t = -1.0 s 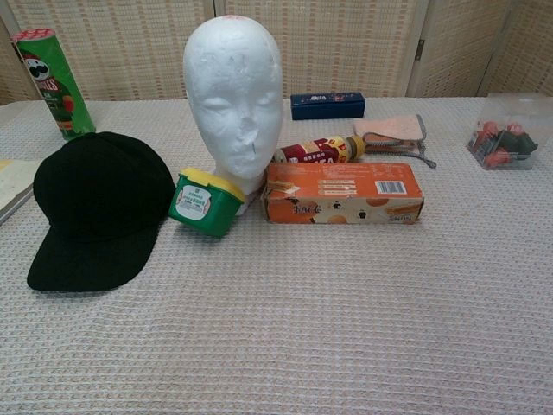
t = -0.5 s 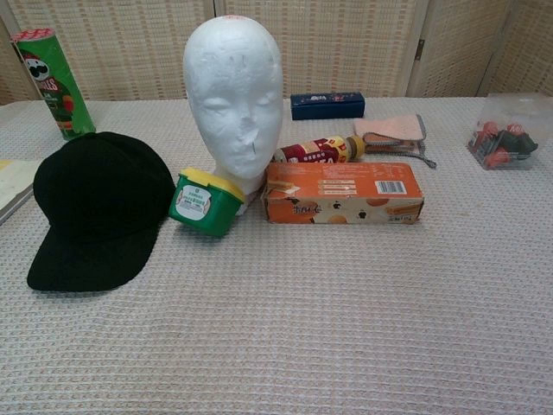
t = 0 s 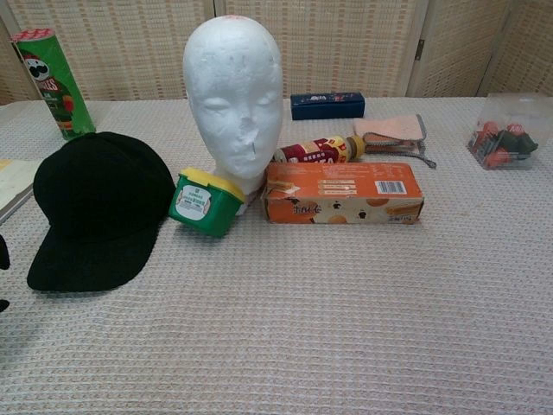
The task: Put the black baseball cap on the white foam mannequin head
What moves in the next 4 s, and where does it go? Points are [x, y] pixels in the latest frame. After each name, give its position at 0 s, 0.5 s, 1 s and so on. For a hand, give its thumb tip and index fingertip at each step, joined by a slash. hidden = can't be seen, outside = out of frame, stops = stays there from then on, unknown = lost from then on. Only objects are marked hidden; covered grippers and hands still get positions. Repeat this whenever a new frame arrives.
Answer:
black baseball cap: [100, 210] [100, 210] [101, 208] [102, 202] [100, 163] [87, 79] [130, 8] [220, 13] [236, 49]
five-fingered robot hand: [8, 303]/[6, 267] [60, 304]/[63, 267] [80, 296]/[88, 260] [67, 276]/[75, 249] [60, 214]/[62, 190] [26, 111]/[21, 80] outside [188, 24]/[195, 9] [213, 91]/[234, 47]

